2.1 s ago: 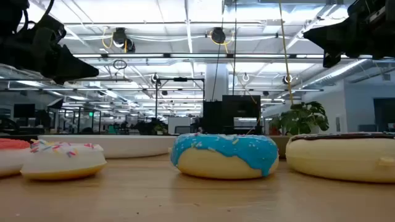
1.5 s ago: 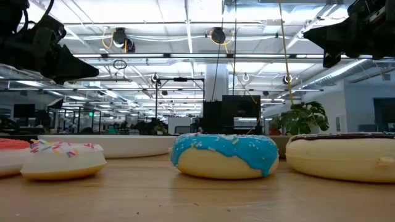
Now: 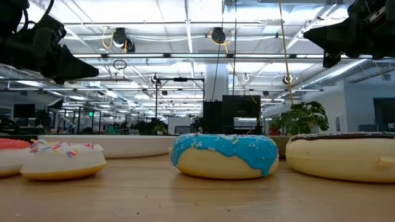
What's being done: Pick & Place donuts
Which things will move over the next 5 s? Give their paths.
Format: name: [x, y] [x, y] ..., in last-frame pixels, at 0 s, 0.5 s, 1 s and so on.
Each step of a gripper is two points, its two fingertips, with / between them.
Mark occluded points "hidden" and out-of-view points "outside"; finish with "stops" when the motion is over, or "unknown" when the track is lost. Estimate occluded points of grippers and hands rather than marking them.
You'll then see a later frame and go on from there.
robot's left gripper: [101, 73]/[101, 72] [101, 73]/[101, 72] [101, 73]/[101, 72] [101, 73]/[101, 72] [101, 72]/[101, 71] [102, 55]/[102, 53] outside [75, 16]/[71, 12] outside outside outside
robot's right gripper: [306, 37]/[306, 37] [306, 37]/[306, 37] [306, 37]/[306, 37] [306, 37]/[306, 37] [306, 37]/[306, 37] [306, 37]/[306, 37] [306, 30]/[306, 30] [306, 26]/[306, 26] [306, 28]/[306, 28] stops

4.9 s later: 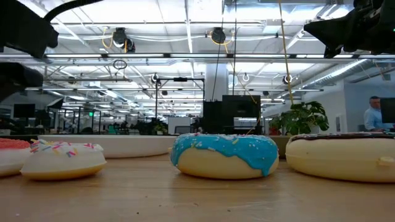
small white pastry with brown topping: hidden hidden hidden hidden hidden [119, 103] [118, 121] [116, 138] [115, 142] stops
robot's left gripper: outside outside outside outside [61, 88]/[52, 83] [130, 120]/[126, 120] [120, 146]/[113, 146] [126, 141]/[111, 143] [151, 64]/[141, 51] [73, 25]/[59, 9] [64, 10]/outside

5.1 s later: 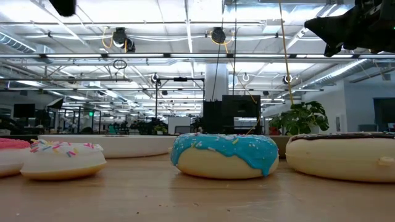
small donut with red topping: [1, 158] [1, 158] [1, 158] [1, 158] [3, 158] [10, 139] [32, 84] [90, 34] [96, 81] [82, 126] [84, 134]
robot's left gripper: [72, 19]/outside [66, 95]/[4, 83] [25, 128]/outside [21, 154]/outside [16, 171]/outside [1, 175]/outside [42, 87]/[16, 75] [96, 44]/[88, 32] [107, 94]/[98, 90] [87, 138]/[75, 139] [97, 136]/[70, 141]

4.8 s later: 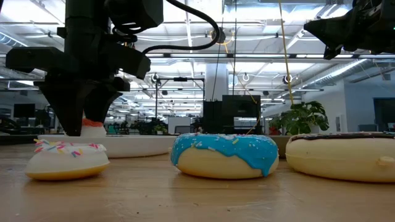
small donut with red topping: [85, 132] [84, 137] [83, 142] stops
robot's left gripper: [95, 137]/[74, 140] [100, 127]/[68, 132] [151, 59]/[129, 43] [136, 27]/outside [132, 35]/outside [117, 96]/[39, 72] [131, 113]/[36, 98] [131, 123]/[37, 114] [123, 139]/[23, 140] [117, 156]/[16, 167] [116, 157]/[11, 167]

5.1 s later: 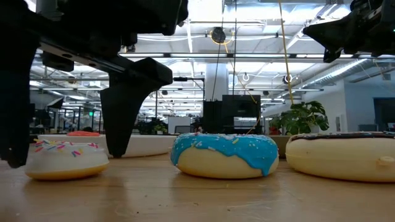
white donut with sprinkles: [67, 161] [67, 161] [79, 157] [117, 95] [159, 95] [140, 136] [139, 138] stops
robot's left gripper: [118, 156]/[17, 166] [118, 171]/[12, 186] [105, 174]/[50, 182] [127, 115]/[109, 112] [160, 106]/[154, 105] [144, 144]/[138, 145] [152, 138]/[132, 143] [154, 113]/[132, 114] [130, 16]/outside [11, 9]/outside outside

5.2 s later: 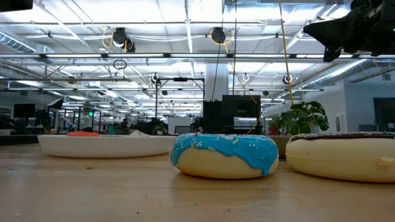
small donut with blue topping: hidden hidden hidden hidden hidden hidden [128, 71] [127, 123] [118, 142] stops
robot's left gripper: outside outside outside outside outside outside [145, 78]/[140, 75] [132, 136]/[124, 137] [123, 150]/[110, 153] [129, 130]/[103, 133] [113, 31]/[95, 8]

